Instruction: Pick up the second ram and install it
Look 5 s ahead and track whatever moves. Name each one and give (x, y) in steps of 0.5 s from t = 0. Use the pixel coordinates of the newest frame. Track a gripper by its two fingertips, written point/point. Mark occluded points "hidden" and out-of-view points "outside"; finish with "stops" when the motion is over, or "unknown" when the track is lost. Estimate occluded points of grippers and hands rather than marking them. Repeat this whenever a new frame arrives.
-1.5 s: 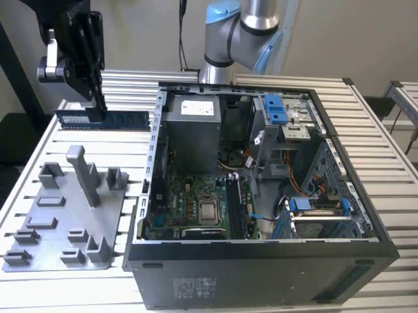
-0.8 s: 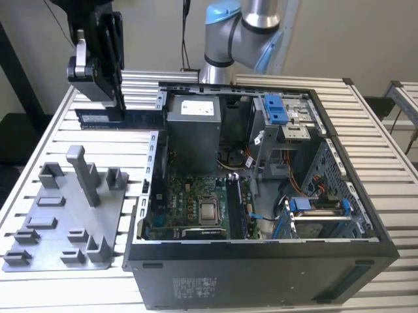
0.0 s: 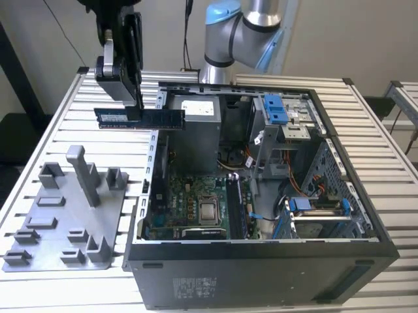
RAM stick: (140, 119) (152, 119) (164, 119) (176, 118) (189, 118) (201, 118) (213, 117) (224, 117) (235, 117) (247, 117) (259, 117)
black two-finger gripper: (134, 120)/(136, 116) (147, 120)/(148, 116) (160, 120)/(161, 116) (172, 119)/(173, 115) (185, 119)/(185, 115) (197, 119)/(198, 115) (210, 119)/(210, 115) (221, 119)/(221, 115) (232, 119)/(232, 115) (244, 119)/(244, 115) (257, 119)/(255, 115)

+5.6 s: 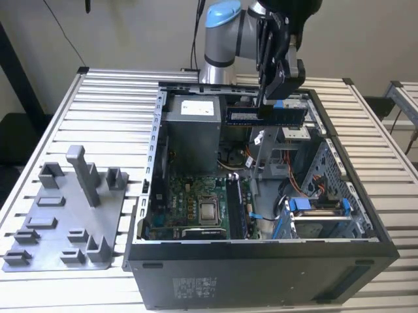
RAM stick: (266, 117) (265, 113) (263, 108) (261, 100) (259, 93) (257, 87) (255, 81) (254, 76) stops
black two-finger gripper: (264, 118)/(263, 114) (263, 114)/(262, 111) (261, 109)/(260, 105) (259, 101)/(258, 98) (257, 93)/(256, 90) (255, 87)/(254, 84) (254, 81)/(252, 78) (252, 76)/(251, 73) stops

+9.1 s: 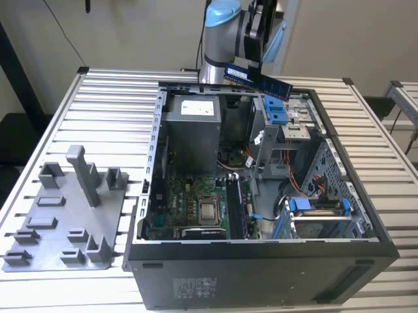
RAM stick: (257, 82) (257, 82) (258, 83) (258, 84) (258, 85) (258, 86) (258, 88) (258, 89) (258, 90) (257, 92) (256, 95)
black two-finger gripper: (253, 81)/(255, 78) (253, 82)/(255, 79) (253, 82)/(255, 80) (253, 83)/(256, 81) (253, 84)/(256, 82) (253, 85)/(256, 83) (253, 86)/(256, 84) (253, 86)/(257, 85) (253, 88)/(257, 87) (253, 90)/(257, 89) (252, 92)/(256, 91)

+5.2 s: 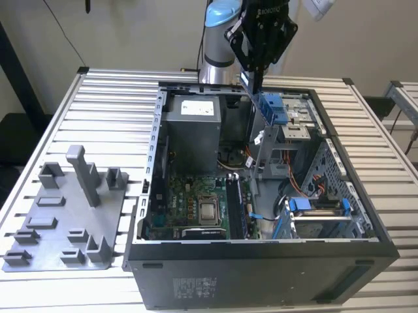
RAM stick: (255, 96) (254, 98) (253, 101) (251, 103) (250, 108) (249, 112) (249, 117) (250, 122) (249, 129) (249, 137) (249, 145)
black two-finger gripper: (252, 93)/(256, 92) (251, 95)/(255, 94) (249, 97)/(254, 96) (248, 99)/(253, 98) (246, 103)/(251, 103) (246, 107)/(250, 107) (246, 111)/(250, 111) (246, 116)/(251, 116) (246, 123)/(251, 123) (246, 130)/(250, 130) (246, 138)/(250, 138)

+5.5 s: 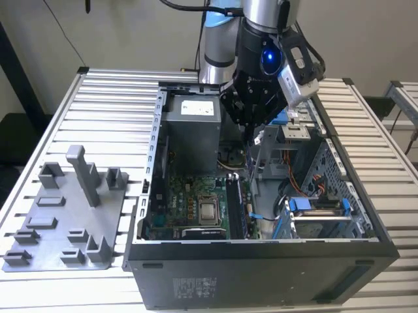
RAM stick: (249, 151) (247, 158) (245, 164) (244, 170) (243, 175) (242, 180) (241, 186) (241, 191) (240, 194) (240, 195) (240, 198)
black two-finger gripper: (246, 143)/(250, 143) (243, 150)/(248, 150) (242, 156)/(246, 156) (240, 160)/(245, 160) (240, 165)/(244, 165) (239, 171)/(243, 171) (238, 176)/(243, 176) (238, 180)/(242, 180) (237, 183)/(242, 183) (237, 184)/(241, 184) (236, 187)/(241, 187)

